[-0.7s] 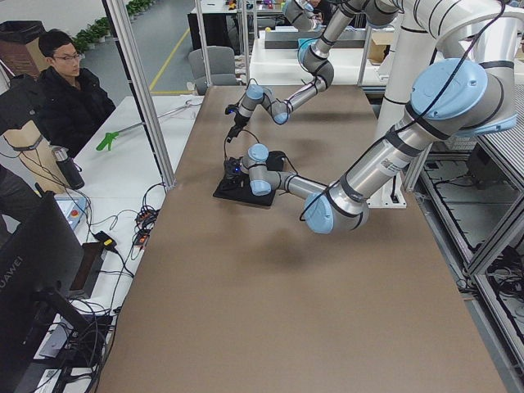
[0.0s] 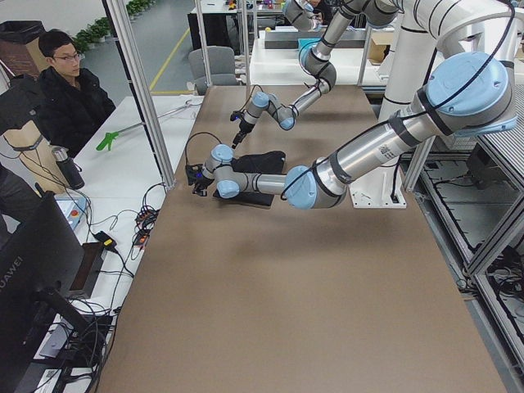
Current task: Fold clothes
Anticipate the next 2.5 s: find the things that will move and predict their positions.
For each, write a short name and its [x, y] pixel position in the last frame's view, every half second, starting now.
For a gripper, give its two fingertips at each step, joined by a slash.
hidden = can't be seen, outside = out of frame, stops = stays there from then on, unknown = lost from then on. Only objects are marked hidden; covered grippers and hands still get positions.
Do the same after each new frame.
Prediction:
left gripper: [194, 194]/[203, 196] [164, 223]/[173, 225] outside outside outside outside
right gripper: [232, 147]/[234, 149] [229, 138]/[232, 140] [231, 123]/[234, 125] [234, 104]/[239, 105] [238, 84]/[244, 86] [247, 74]/[253, 74]

